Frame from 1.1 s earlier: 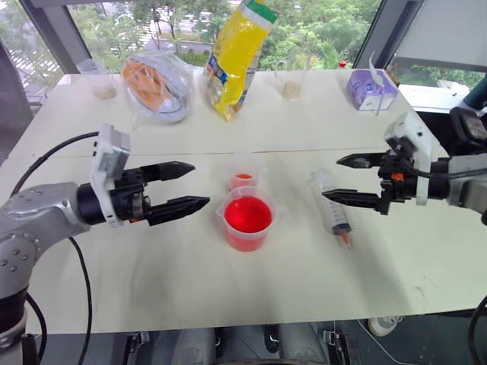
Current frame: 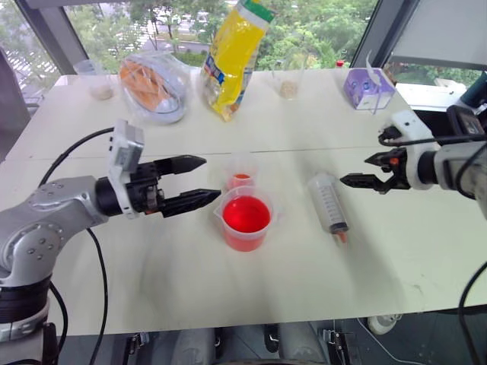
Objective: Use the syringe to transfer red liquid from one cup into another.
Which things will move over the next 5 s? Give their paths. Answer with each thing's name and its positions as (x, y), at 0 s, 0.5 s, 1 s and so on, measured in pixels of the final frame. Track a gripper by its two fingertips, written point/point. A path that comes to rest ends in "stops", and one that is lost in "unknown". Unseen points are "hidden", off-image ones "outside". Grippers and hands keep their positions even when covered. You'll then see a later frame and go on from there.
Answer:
clear plastic syringe: (329, 204) (330, 205) (332, 206) (333, 207) (277, 119) (250, 163) (247, 176) (247, 178) (247, 177) (247, 174) (247, 172)
left gripper: (207, 160)/(221, 192) (206, 160)/(221, 190) (204, 157)/(219, 187) (201, 154)/(217, 184) (206, 125)/(220, 157) (214, 124)/(222, 157) (231, 138)/(241, 174) (239, 142)/(247, 169) (243, 144)/(247, 153) (245, 139)/(248, 145) (245, 136)/(248, 141)
right gripper: (364, 160)/(339, 179) (348, 170)/(327, 184) (335, 179)/(317, 191) (321, 189)/(308, 198) (277, 103)/(256, 123) (252, 148)/(231, 164) (249, 161)/(231, 180) stops

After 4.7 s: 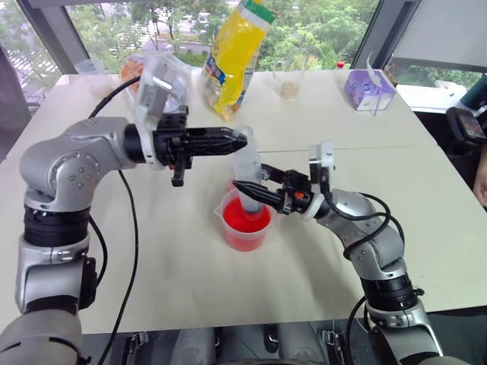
clear plastic syringe: (247, 173) (247, 172) (251, 125) (256, 79) (246, 105) (244, 114) (242, 117) (240, 122) (239, 124) (240, 117) (267, 95)
left gripper: (246, 137)/(248, 142) (245, 135)/(247, 141) (219, 121)/(227, 139) (193, 107)/(206, 138) (204, 69)/(224, 99) (229, 56)/(243, 73) (236, 64)/(243, 71) (237, 75)/(241, 79) (236, 80)/(240, 85) (228, 78)/(241, 94) (212, 98)/(230, 125)
right gripper: (252, 163)/(232, 182) (252, 163)/(232, 182) (256, 115)/(234, 133) (261, 68)/(236, 83) (250, 95)/(230, 108) (247, 105)/(228, 118) (245, 108)/(226, 122) (243, 110)/(224, 124) (242, 109)/(223, 124) (245, 101)/(225, 116) (271, 77)/(250, 91)

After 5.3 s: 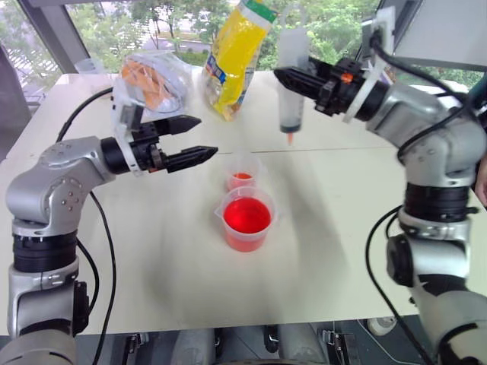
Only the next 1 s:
clear plastic syringe: (292, 78) (316, 148) (329, 197)
left gripper: (202, 121)/(218, 149) (205, 129)/(222, 157) (206, 133)/(224, 162)
right gripper: (296, 57)/(273, 71) (311, 132)/(296, 141) (318, 182)/(306, 188)

